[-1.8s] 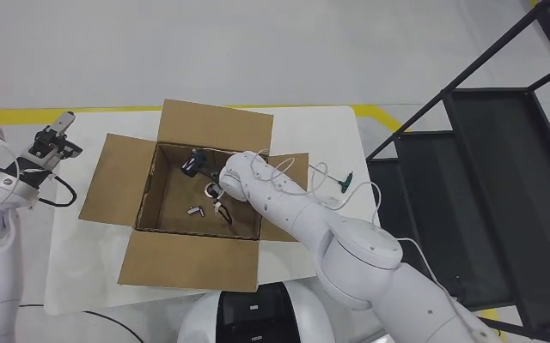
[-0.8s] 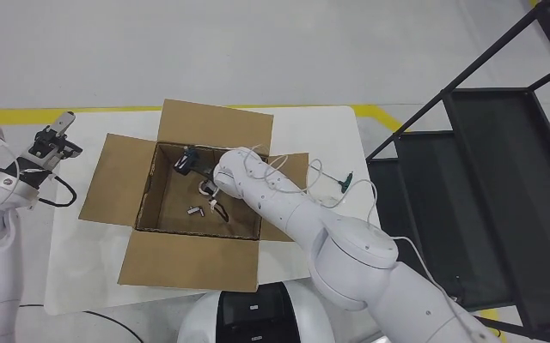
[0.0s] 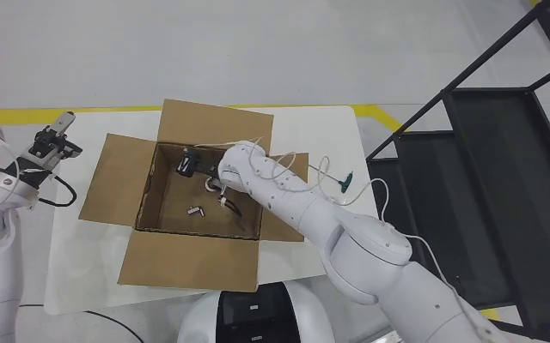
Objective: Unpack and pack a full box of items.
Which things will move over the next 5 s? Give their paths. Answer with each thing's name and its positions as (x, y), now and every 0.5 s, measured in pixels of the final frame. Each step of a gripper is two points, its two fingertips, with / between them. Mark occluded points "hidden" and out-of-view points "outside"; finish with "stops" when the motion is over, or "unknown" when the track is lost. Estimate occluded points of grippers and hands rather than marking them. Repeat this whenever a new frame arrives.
white tape roll: (213, 184) (221, 199) (221, 199) (212, 194) (203, 190) (194, 185) (198, 194) (214, 196) (231, 198) (238, 199) (256, 199)
robot's right gripper: (214, 179)/(215, 178) (222, 194)/(223, 191) (221, 196)/(224, 188) (218, 202)/(225, 186) (220, 195)/(220, 194) (195, 180)/(195, 180) (199, 187)/(199, 186) (239, 192)/(239, 191) stops

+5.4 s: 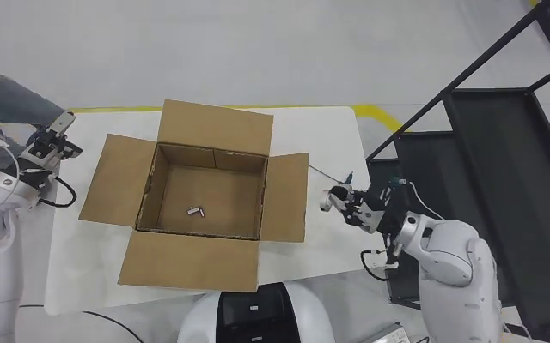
white tape roll: (327, 201) (350, 220) (351, 220) (348, 224) (342, 229) hidden hidden hidden hidden hidden hidden
robot's right gripper: (326, 193)/(327, 193) (353, 215)/(353, 215) (357, 214)/(357, 214) (339, 219)/(370, 203) (334, 196)/(370, 169) (259, 211)/(286, 163) (224, 217)/(245, 168) (224, 217)/(245, 168) (216, 223)/(232, 169) (194, 212)/(186, 159) (195, 222)/(185, 174)

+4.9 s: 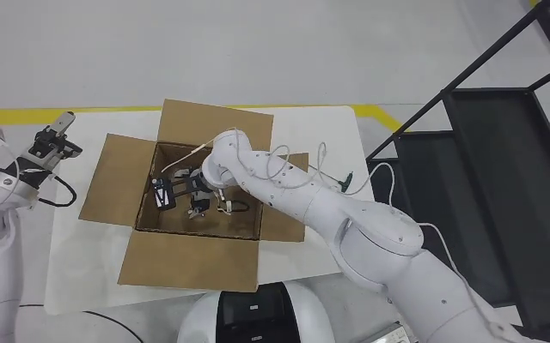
robot's right gripper: (194, 221)/(183, 173) (196, 221)/(186, 175) (203, 229)/(192, 183) (199, 220)/(196, 195) (196, 219)/(195, 199) (199, 213)/(199, 209) (200, 210)/(200, 209) (198, 204)/(198, 204) (196, 199)/(196, 198) (193, 200)/(192, 200) (205, 214)/(205, 213)

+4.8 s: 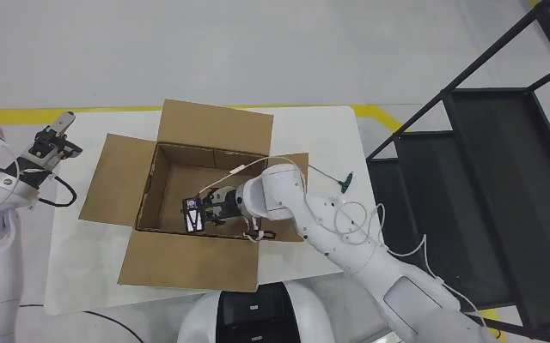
small L-shaped metal part: (192, 206) (201, 210) (201, 210) (201, 210) (218, 214) (261, 223) (304, 231) (317, 237) stops
robot's right gripper: (197, 211)/(196, 210) (210, 213)/(210, 212) (210, 213)/(210, 212) (210, 213)/(210, 212) (214, 222)/(214, 221) (303, 224)/(303, 223) (334, 237)/(335, 236) (320, 237)/(320, 237) (315, 245)/(324, 233) (324, 262)/(341, 220) (326, 262)/(345, 223)

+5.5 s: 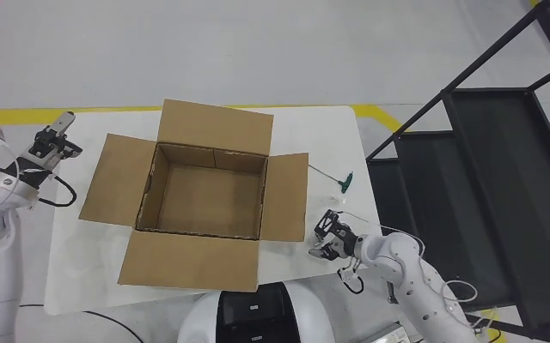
small L-shaped metal part: (319, 238) (319, 238) (326, 228) (323, 194) (254, 190) (205, 188) (199, 190) stops
robot's right gripper: (308, 255)/(332, 221) (310, 244)/(322, 230) (322, 224)/(323, 223) (322, 190)/(323, 189) (234, 179)/(235, 177) (199, 184)/(200, 183) (189, 212)/(202, 168) (272, 230)/(290, 170) (327, 237)/(352, 200) (331, 236)/(354, 217) (339, 229)/(354, 222)

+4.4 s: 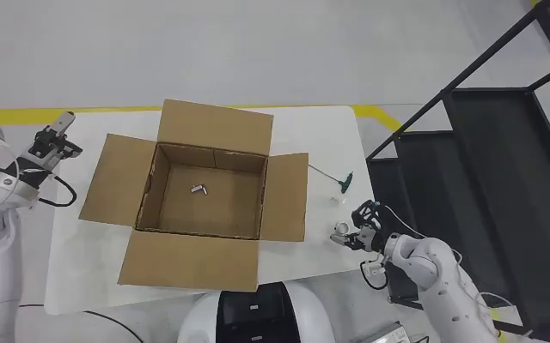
white tape roll: (342, 229) (342, 229) (343, 229) (342, 211) (313, 190) (248, 185) (213, 190) (210, 192) (218, 180) stops
robot's right gripper: (329, 240)/(354, 215) (339, 229)/(354, 221) (342, 228)/(351, 224) (348, 212)/(349, 212) (318, 182)/(319, 181) (247, 178)/(247, 177) (213, 184)/(213, 183) (197, 203)/(209, 173) (239, 200)/(266, 146) (334, 180)/(371, 161) (324, 184)/(360, 175)

